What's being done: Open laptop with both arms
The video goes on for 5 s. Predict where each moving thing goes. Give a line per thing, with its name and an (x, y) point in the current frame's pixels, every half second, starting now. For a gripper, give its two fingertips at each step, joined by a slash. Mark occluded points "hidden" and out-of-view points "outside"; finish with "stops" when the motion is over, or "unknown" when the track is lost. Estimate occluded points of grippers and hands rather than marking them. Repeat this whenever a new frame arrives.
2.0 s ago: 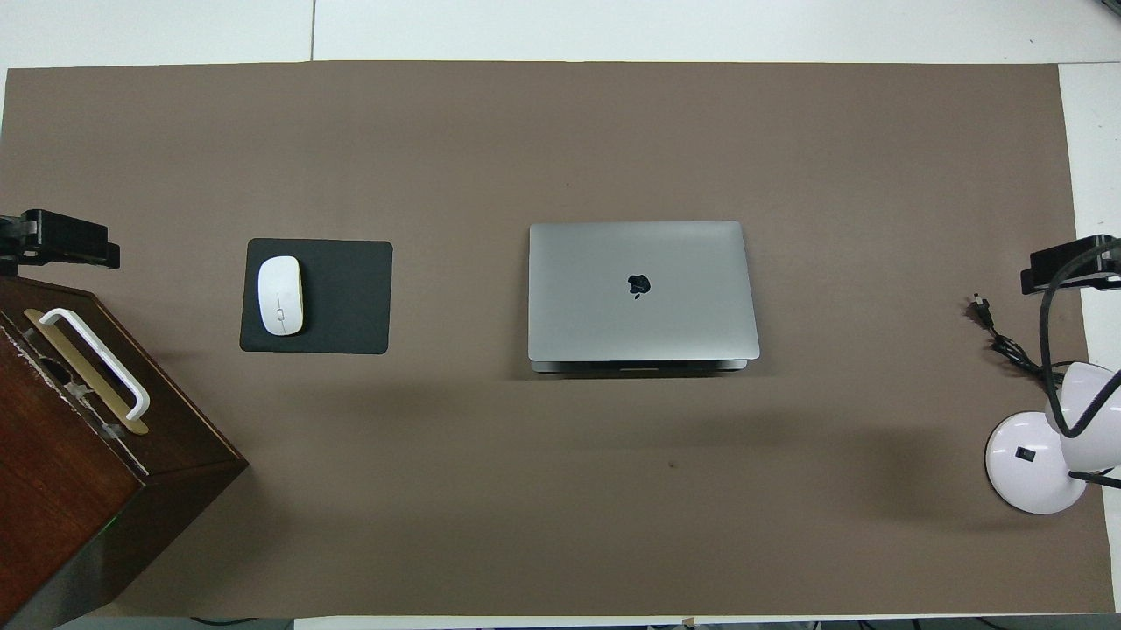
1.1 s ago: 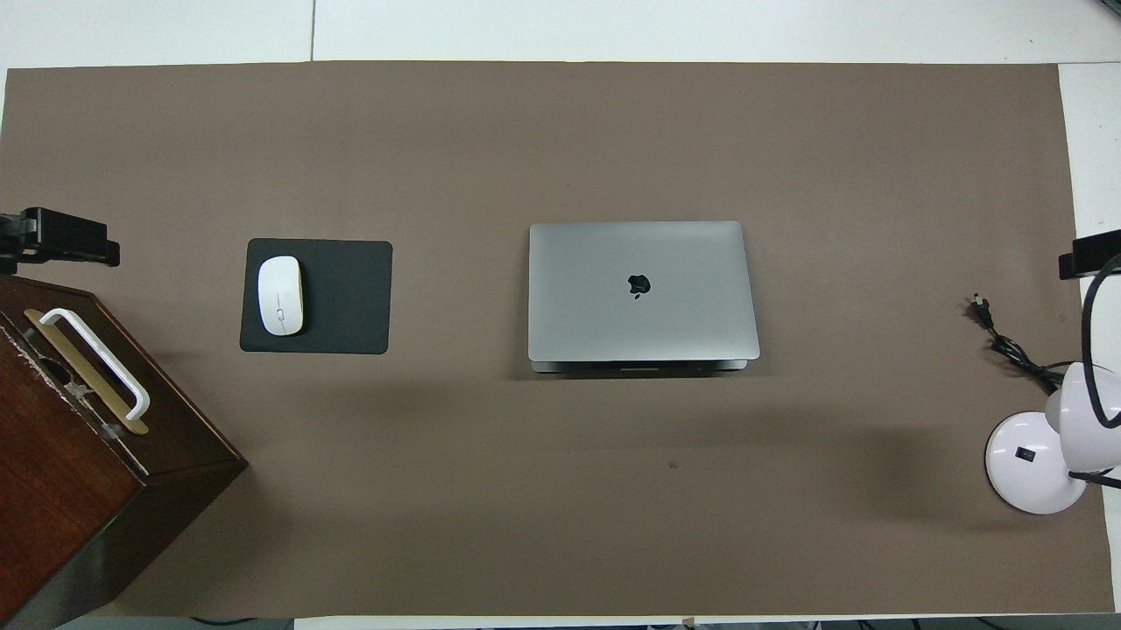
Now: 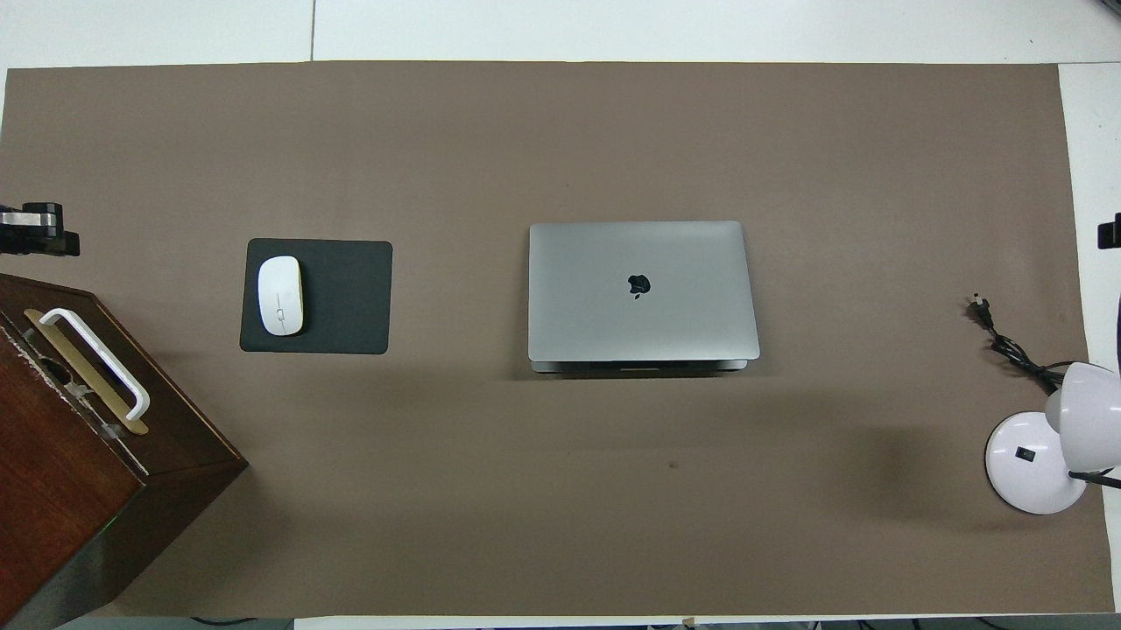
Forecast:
robot's left gripper: (67, 242)/(62, 243) (106, 251)/(105, 251) (189, 260)/(188, 260) (249, 273)/(248, 273) (305, 301)/(304, 301) (369, 327)/(368, 327) (429, 344)/(429, 344) (460, 359)/(460, 359) (502, 387)/(501, 386) (531, 373)/(530, 373) (537, 357)/(536, 357)
robot's right gripper: outside/(1111, 235) outside/(1095, 188) (1119, 144)/(1038, 141) (999, 130)/(943, 108) (881, 147)/(849, 104) (812, 213)/(785, 167) (788, 299)/(763, 252) (770, 359)/(752, 308) (728, 380)/(717, 324) stops

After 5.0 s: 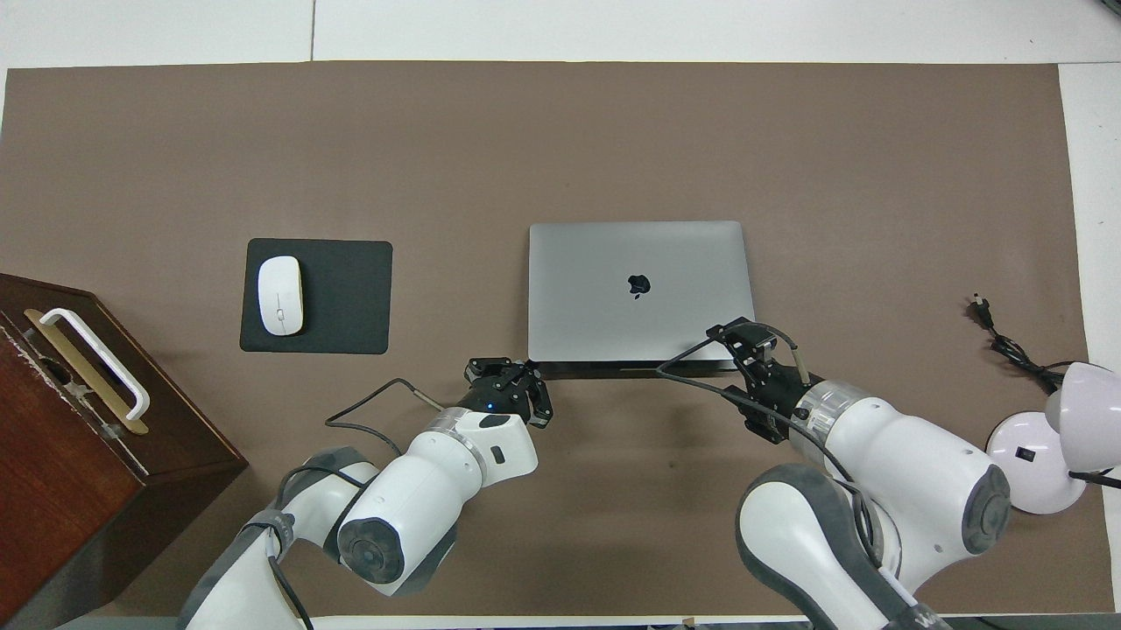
silver laptop: (641, 296) (641, 296) (641, 296) (641, 296) (641, 296) (641, 296) (641, 295) (641, 290) (641, 277) (642, 261) (643, 258)
robot's right gripper: (725, 386)/(712, 331) (715, 373)/(700, 318) (707, 360)/(693, 305) (705, 353)/(691, 297) (700, 339)/(686, 283) (690, 312)/(678, 255) (685, 272)/(675, 212) (696, 237)/(684, 177) (722, 186)/(715, 122) (728, 156)/(721, 90) (721, 153)/(715, 86)

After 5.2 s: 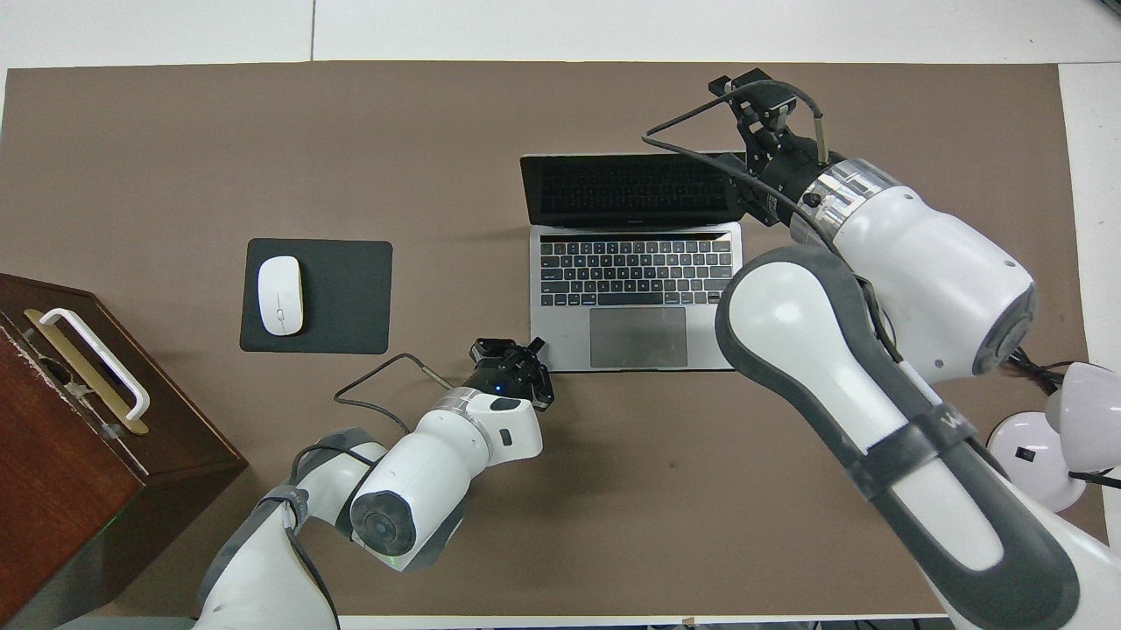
robot's left gripper: (539, 340)/(538, 340) (537, 336)/(536, 336) (540, 321)/(540, 321) (523, 307)/(522, 306) (481, 296)/(480, 295) (383, 266)/(382, 265) (244, 267)/(243, 266) (167, 270)/(111, 261) (121, 256)/(33, 262) (89, 259)/outside (66, 275)/outside
robot's right gripper: (721, 153)/(717, 84) (745, 142)/(750, 63) (834, 122)/(810, 66) (1052, 175)/(1003, 153) outside/(1096, 221) (1085, 302)/(992, 286) (1055, 258)/(961, 259) (1034, 250)/(940, 255) (1054, 265)/(957, 270) (1068, 243)/(970, 266) (1029, 240)/(933, 263)

